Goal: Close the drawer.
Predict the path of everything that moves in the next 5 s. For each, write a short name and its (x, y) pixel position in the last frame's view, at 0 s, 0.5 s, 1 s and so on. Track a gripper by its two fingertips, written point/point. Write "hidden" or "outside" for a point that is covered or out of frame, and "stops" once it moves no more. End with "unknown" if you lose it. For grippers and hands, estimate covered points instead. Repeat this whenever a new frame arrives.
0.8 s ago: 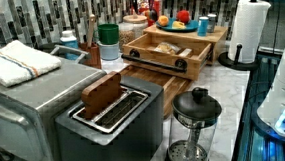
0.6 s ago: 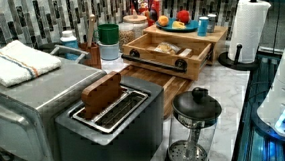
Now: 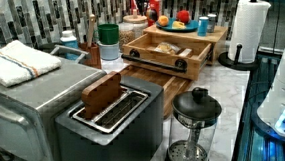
wooden drawer with black handle: (167, 56) (167, 56) (167, 56) (167, 56) (167, 56) (167, 56) (168, 55) (169, 54) (173, 51) (177, 47) (179, 45)
black robot gripper: (140, 15)/(146, 14) (134, 26)/(152, 23) (131, 36)/(150, 31) (124, 45)/(136, 42) (128, 60)/(132, 58) (136, 67)/(137, 66) (144, 68)/(146, 67) (153, 68)/(154, 67) (158, 62)/(159, 61) (163, 56)/(164, 55) (166, 52)/(168, 52)

